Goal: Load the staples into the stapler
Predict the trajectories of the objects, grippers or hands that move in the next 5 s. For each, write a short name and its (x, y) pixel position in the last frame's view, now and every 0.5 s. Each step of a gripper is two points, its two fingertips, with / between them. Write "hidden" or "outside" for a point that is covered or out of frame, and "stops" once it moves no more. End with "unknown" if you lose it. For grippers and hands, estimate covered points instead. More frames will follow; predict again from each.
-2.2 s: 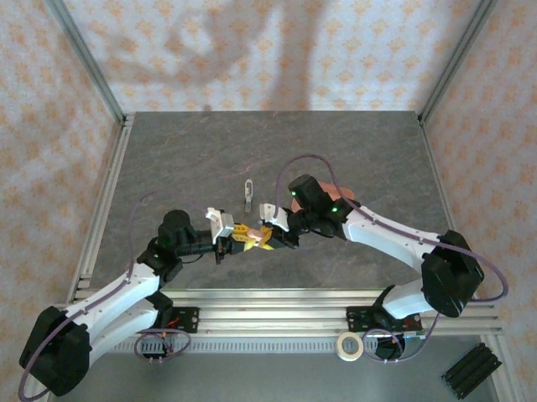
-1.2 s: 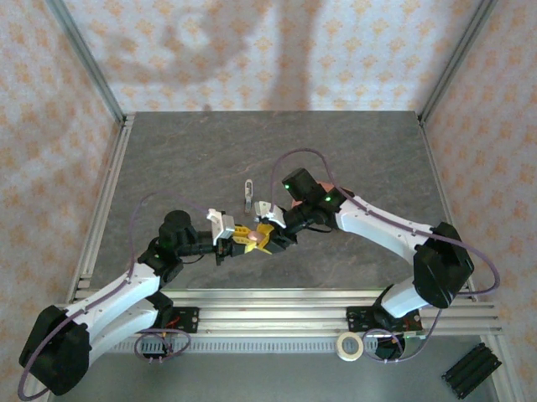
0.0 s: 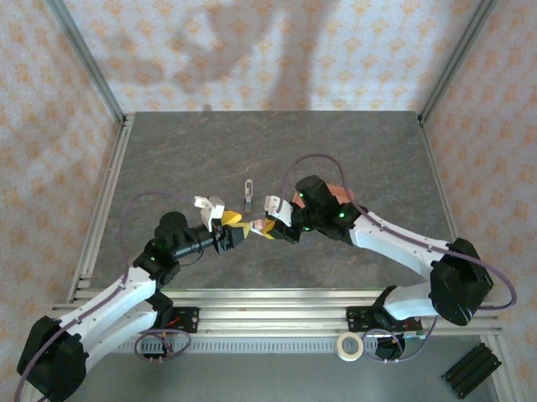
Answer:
robot's left gripper: (241, 216)/(249, 225) (243, 218)/(251, 225) (246, 215)/(254, 221) (253, 219)/(261, 225) (256, 216)/(263, 223) (250, 226)/(259, 230) (245, 223)/(254, 231) (250, 222)/(259, 231) (256, 220)/(263, 229) (253, 217)/(262, 228) (252, 220)/(261, 239)

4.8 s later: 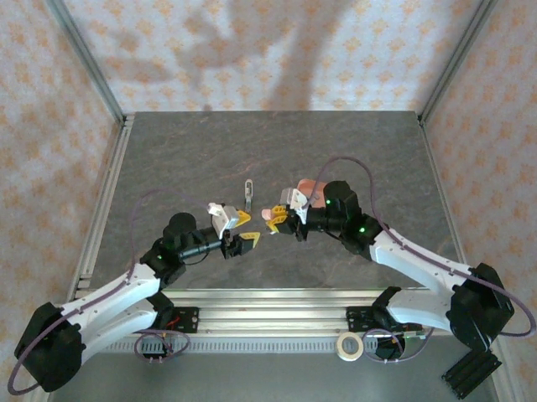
pink stapler: (269, 220) (267, 228) (264, 230) (263, 229) (256, 211) (253, 199) (252, 210) (258, 202) (263, 199) stops
robot's left gripper: (250, 218)/(259, 233) (259, 228)/(266, 248) (268, 224)/(273, 243) (273, 230)/(274, 240) (258, 214)/(262, 218) (249, 207)/(254, 207) (248, 213)/(253, 212) (255, 200)/(260, 199) (260, 200)/(265, 200) (261, 198)/(268, 197) (254, 193)/(271, 191)
robot's right gripper: (269, 219)/(270, 216) (266, 228)/(266, 225) (264, 232)/(264, 229) (264, 231)/(264, 228) (269, 224)/(275, 208) (285, 202)/(301, 193) (289, 200)/(306, 194) (289, 204)/(305, 197) (292, 206)/(309, 199) (296, 206)/(313, 199) (298, 207)/(316, 201)

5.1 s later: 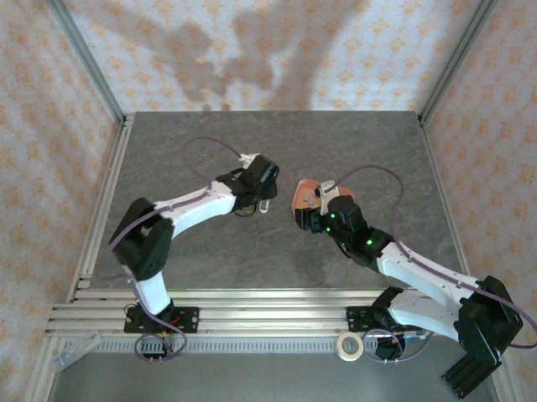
pink tray: (323, 203) (323, 203) (323, 203) (323, 203) (323, 204) (322, 207) (323, 215) stops
strip of staples: hidden (320, 210) (320, 210) (320, 210) hidden hidden hidden hidden (318, 224) stops
robot's left gripper: (252, 187)/(269, 185) (235, 203)/(250, 201) (228, 211)/(242, 208) (226, 210)/(240, 206) (224, 209)/(238, 205) (222, 206)/(236, 202) (222, 205)/(236, 201) stops
robot's right gripper: (299, 208)/(318, 202) (307, 191)/(330, 192) (319, 204)/(339, 209) (306, 212)/(328, 212) (304, 219)/(325, 217) (306, 222)/(320, 221) (302, 223)/(309, 224) (298, 217)/(307, 220) (314, 210)/(325, 210) (314, 221)/(324, 220) (315, 219)/(323, 218)

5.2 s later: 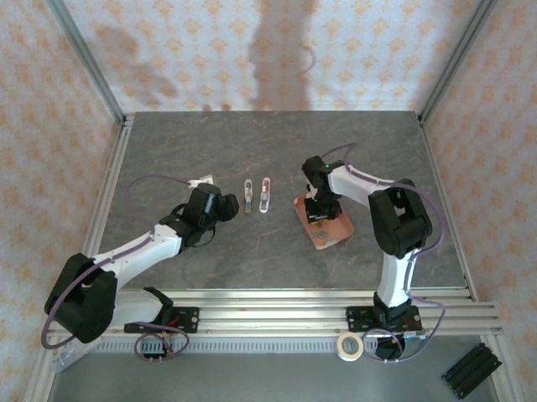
robot's left gripper: (219, 204)/(233, 200) (219, 205)/(233, 201) (220, 204)/(235, 200) (220, 203)/(235, 199) (214, 207)/(229, 203) (205, 213)/(222, 208) (202, 212)/(219, 207) stops
robot's right gripper: (314, 222)/(322, 220) (315, 220)/(321, 219) (316, 220)/(320, 220) (320, 210)/(324, 211) (312, 203)/(316, 204) (283, 198)/(287, 199) (265, 192)/(269, 193) (262, 191)/(265, 192) (263, 193)/(267, 194) (263, 195)/(267, 196) (264, 198)/(268, 199)

